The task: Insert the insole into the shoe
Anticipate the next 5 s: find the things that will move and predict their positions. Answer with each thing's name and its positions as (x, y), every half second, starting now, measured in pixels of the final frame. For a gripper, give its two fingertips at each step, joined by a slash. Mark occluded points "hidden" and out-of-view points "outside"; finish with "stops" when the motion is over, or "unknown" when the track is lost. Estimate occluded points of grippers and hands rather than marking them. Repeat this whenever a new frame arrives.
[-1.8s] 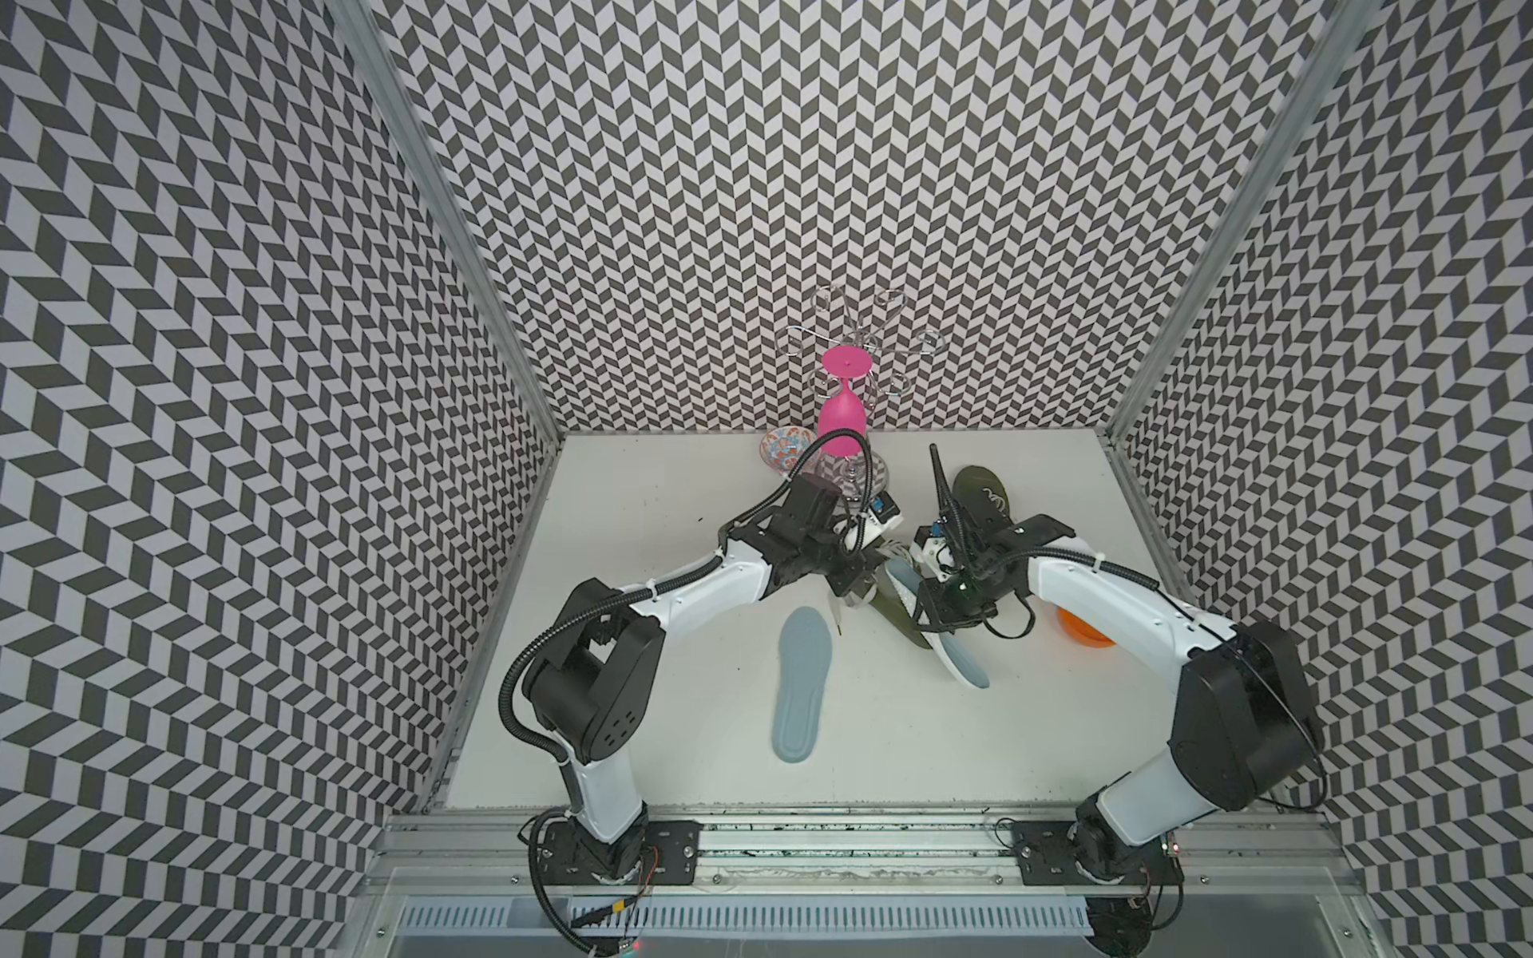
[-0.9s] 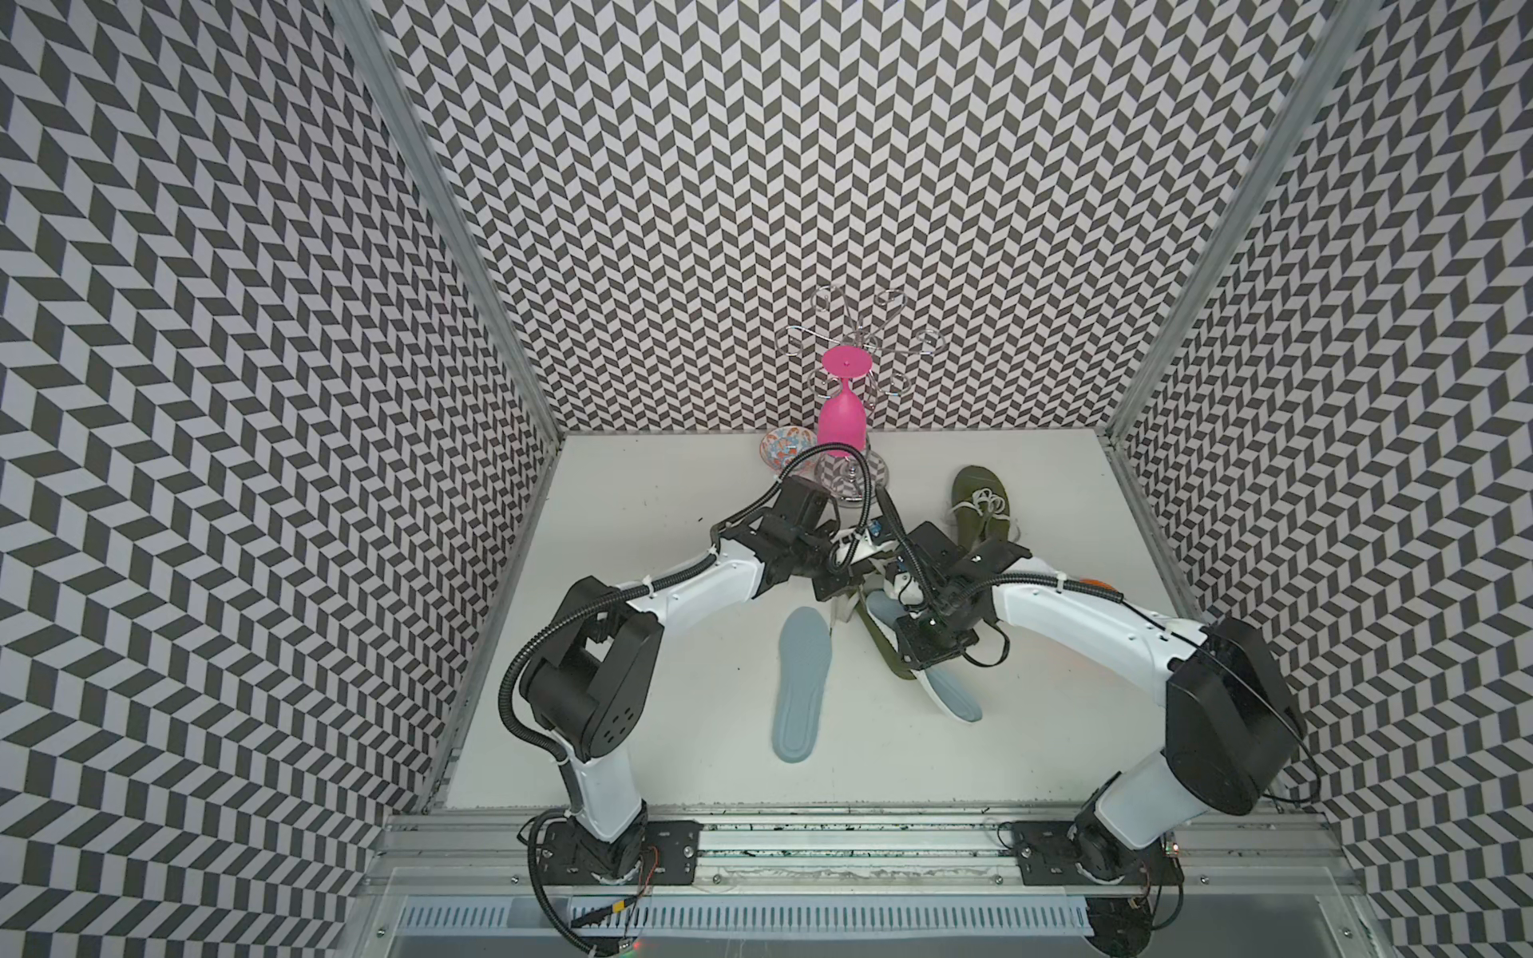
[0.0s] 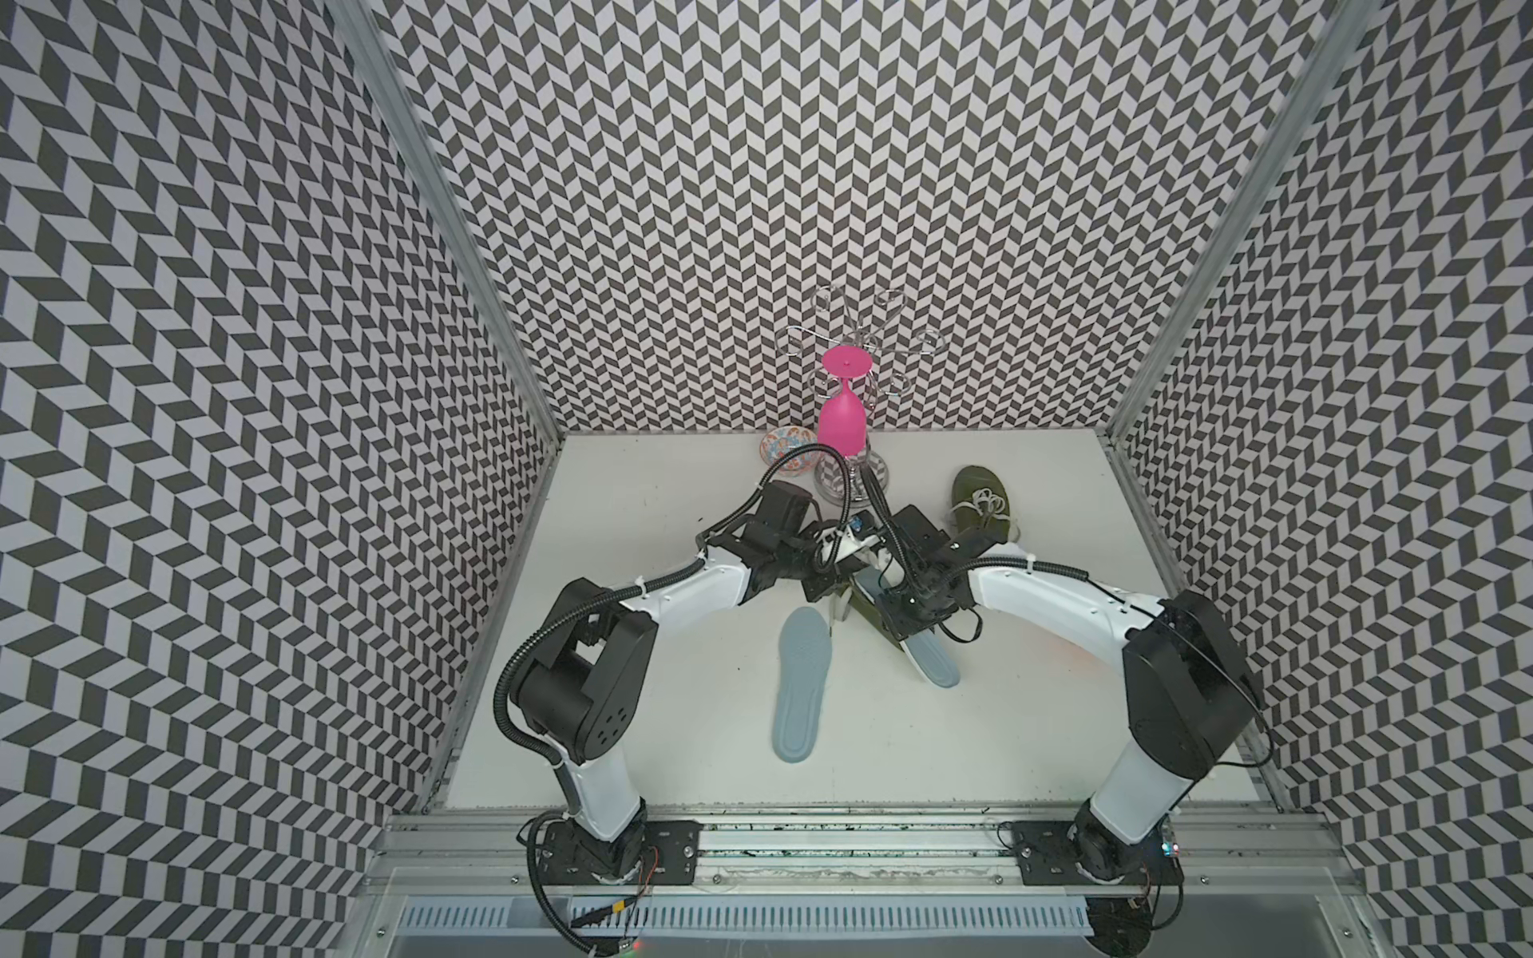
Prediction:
robot's right gripper: (884, 628)/(909, 616) (888, 625)/(914, 614) (880, 627)/(914, 614) (896, 612)/(933, 608) (931, 657)/(961, 668) (924, 662)/(933, 668) (940, 624)/(944, 625) (932, 661)/(960, 678) (920, 669)/(931, 683) (933, 622)/(939, 627) (940, 633)/(946, 636)

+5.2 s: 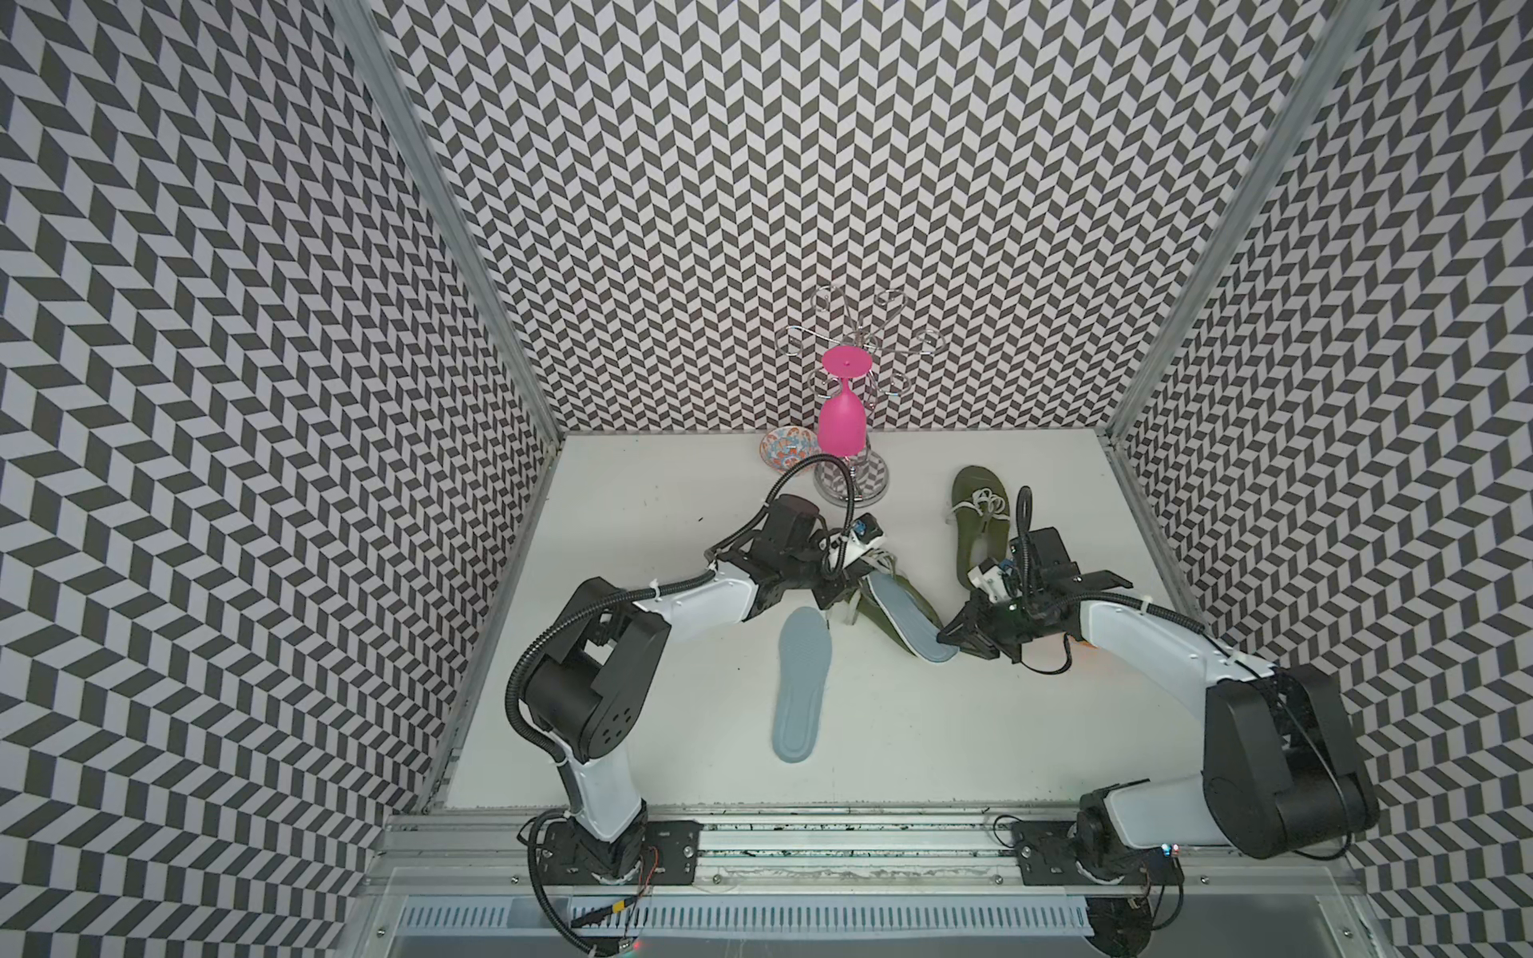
light blue insole: (908, 616) (903, 609) (894, 610) (896, 608) (896, 608) (898, 608) (893, 593) (899, 587) (909, 585) (909, 576) (902, 563)
olive green shoe: (889, 601) (887, 599) (881, 596) (881, 594) (881, 594) (881, 594) (880, 590) (883, 584) (889, 577) (889, 568) (885, 556)
robot's left gripper: (870, 569)/(870, 571) (869, 570)/(870, 572) (871, 559)/(873, 560) (864, 558)/(866, 559) (867, 557)/(868, 558) (865, 555)/(867, 557) (865, 554)/(867, 555) (862, 551)/(863, 552) (868, 544)/(869, 545) stops
robot's right gripper: (937, 638)/(942, 642) (930, 606)/(935, 608) (921, 628)/(935, 636) (914, 643)/(939, 672) (914, 638)/(925, 678) (899, 619)/(905, 658) (901, 615)/(903, 622) (920, 620)/(922, 623) (944, 612)/(947, 613) (943, 603)/(946, 603) (931, 585)/(934, 585)

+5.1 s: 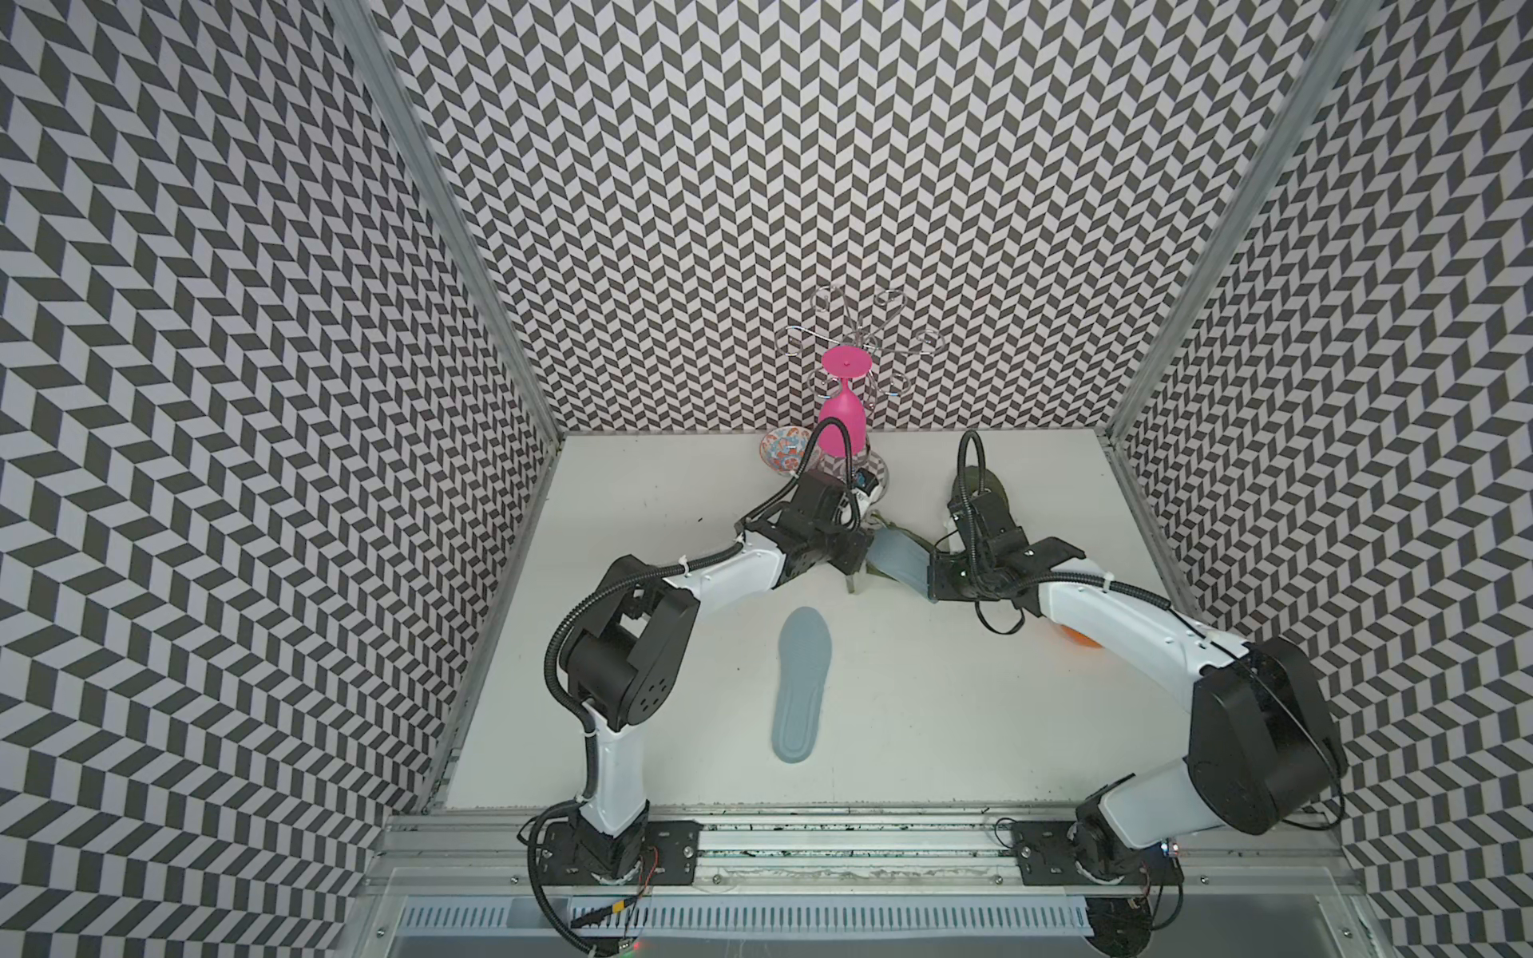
robot's left gripper: (867, 538)/(869, 539) (867, 542)/(868, 543) (868, 557)/(870, 559) (866, 558)/(867, 559) (854, 547)/(856, 548) (839, 524)/(848, 530) (831, 522)/(846, 535) (853, 535)/(854, 537) (867, 553)/(868, 555) stops
robot's right gripper: (933, 579)/(936, 579) (937, 593)/(940, 593) (944, 606)/(948, 606) (936, 585)/(940, 583) (911, 575)/(915, 573) (897, 573)/(902, 572) (891, 570)/(895, 570) (896, 578)/(901, 578) (927, 596)/(931, 596) (935, 586)/(939, 586) (906, 582)/(909, 581)

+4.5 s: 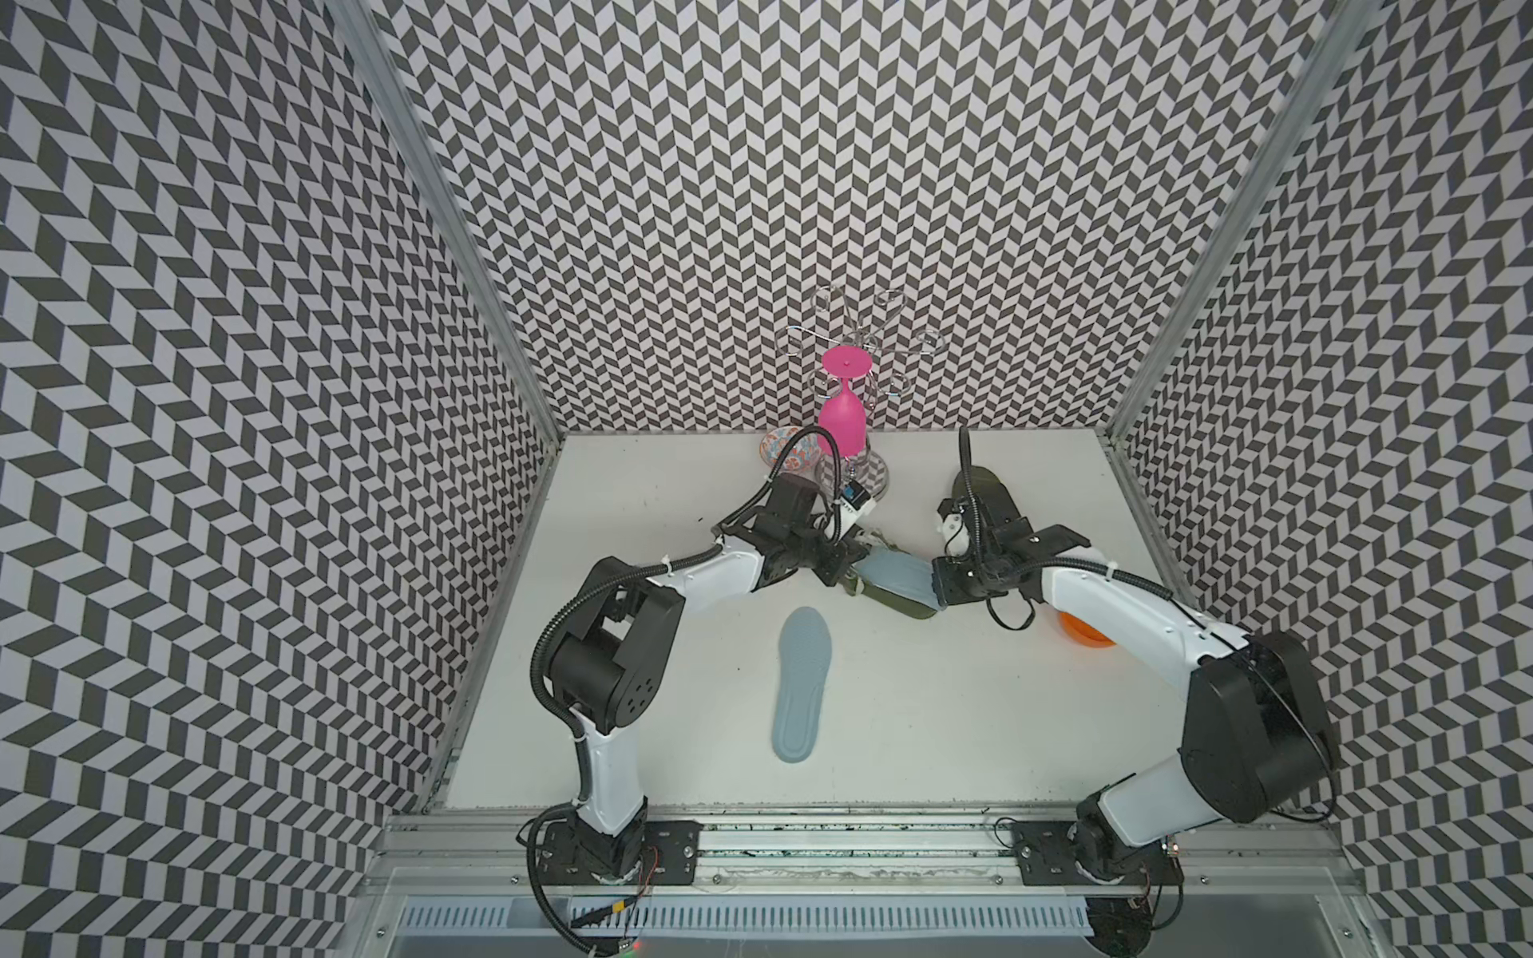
robot's right gripper: (935, 586)/(939, 586) (906, 582)/(909, 581) (897, 582)/(902, 581) (901, 586)/(926, 585) (919, 586)/(939, 588) (911, 570)/(927, 572) (910, 579)/(915, 580) (909, 576)/(912, 576) (906, 583)/(908, 583) (897, 565)/(900, 565) (920, 606)/(923, 606)

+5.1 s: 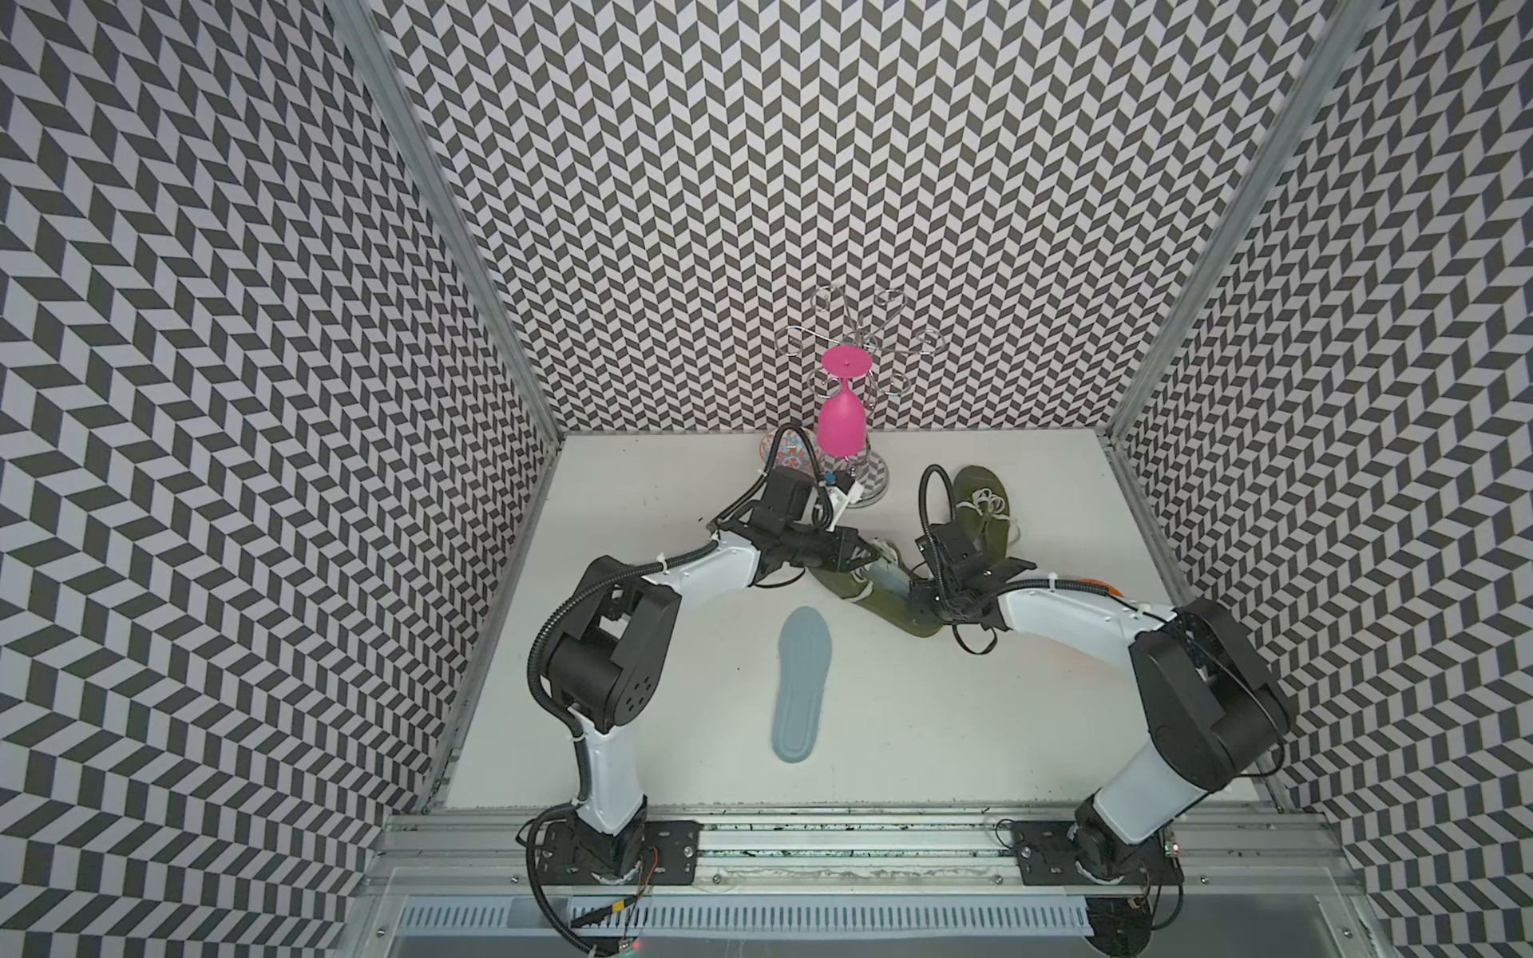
light blue insole: (884, 577) (881, 580) (882, 582) (885, 584) (888, 584) (857, 582) (789, 558) (751, 532) stops
olive green shoe: (874, 587) (874, 590) (877, 592) (877, 592) (877, 592) (851, 588) (788, 559) (749, 532) (747, 519) stops
robot's left gripper: (878, 556)/(879, 556) (865, 562)/(867, 562) (867, 562)/(869, 563) (868, 564)/(869, 565) (866, 563)/(868, 564) (848, 547)/(850, 548) (770, 513)/(771, 515) (727, 491)/(728, 493) (742, 467)/(745, 484) (721, 407)/(765, 453) (739, 475)/(788, 486)
robot's right gripper: (919, 606)/(926, 606) (902, 560)/(933, 561) (905, 602)/(939, 598) (920, 576)/(955, 575) (933, 605)/(966, 603) (875, 612)/(891, 614) (870, 576)/(888, 581) (888, 612)/(907, 617) (896, 605)/(919, 610) (916, 576)/(943, 581) (992, 541)/(1023, 551)

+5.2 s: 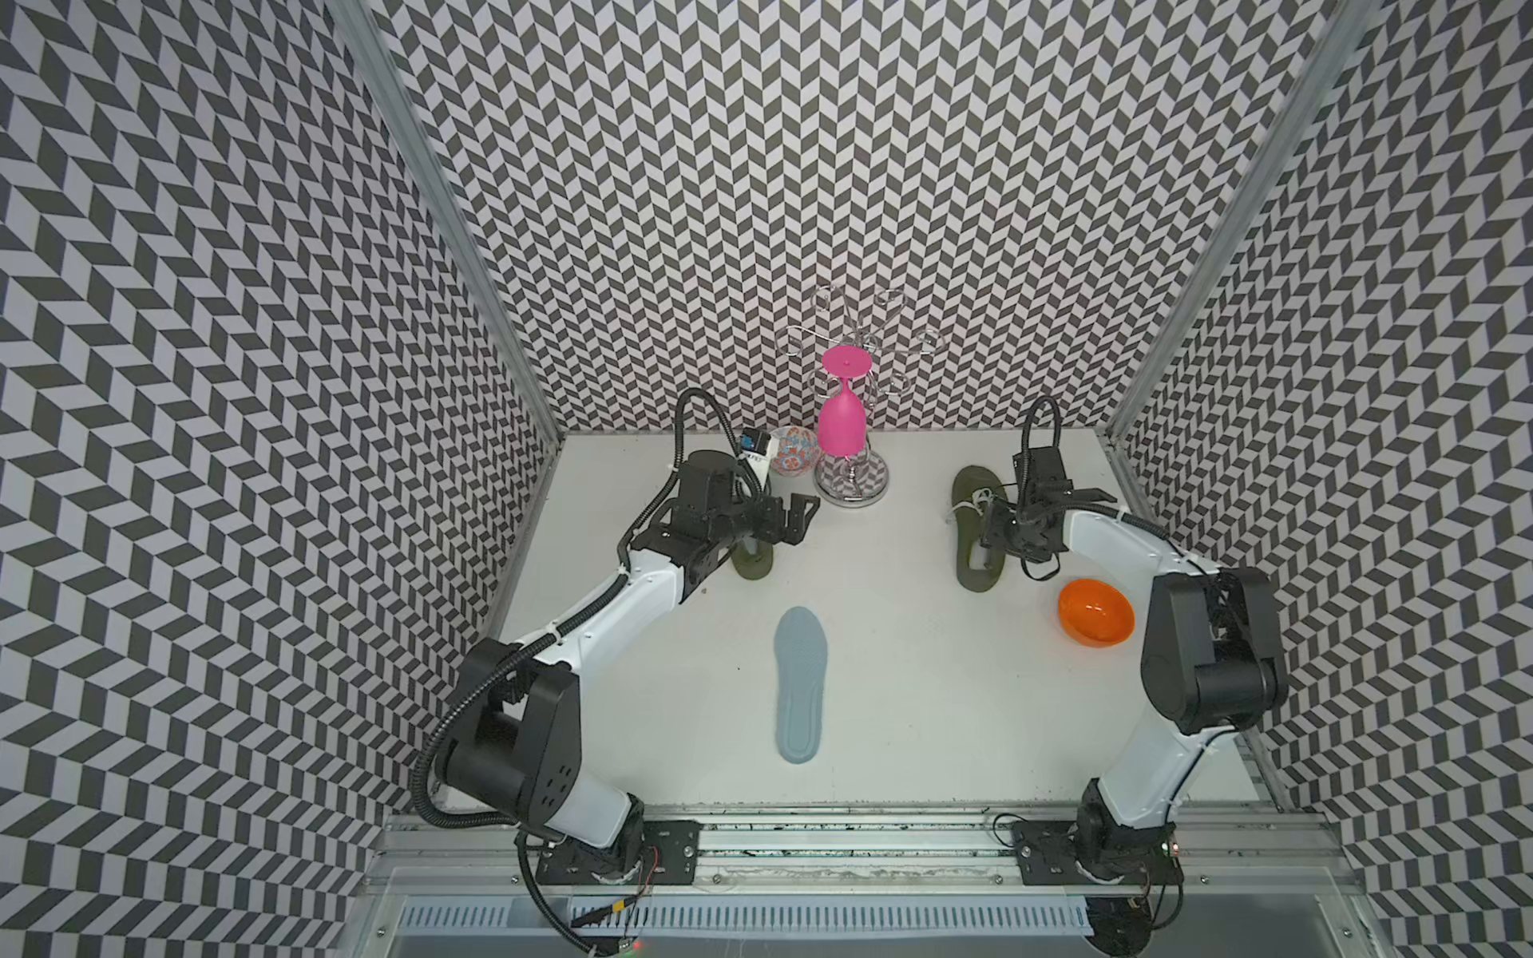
olive green shoe: (977, 527) (977, 527) (959, 550) (918, 599) (910, 604) (910, 605) (906, 607) (893, 611) (888, 613) (881, 607) (874, 601)
robot's left gripper: (764, 488)/(815, 501) (755, 484)/(809, 495) (792, 502)/(841, 521) (831, 544)/(878, 583) (857, 551)/(907, 585) (860, 563)/(913, 589) (850, 580)/(903, 605) (829, 588)/(888, 595) (830, 614)/(889, 620) (828, 619)/(875, 623) (853, 608)/(855, 608)
robot's right gripper: (985, 536)/(1015, 545) (985, 558)/(1013, 566) (985, 571)/(987, 571) (942, 620)/(971, 618) (945, 618)/(977, 620) (946, 603)/(978, 607) (940, 600)/(962, 602) (909, 645)/(928, 649) (898, 614)/(924, 618) (896, 618)/(926, 621) (881, 628)/(915, 629)

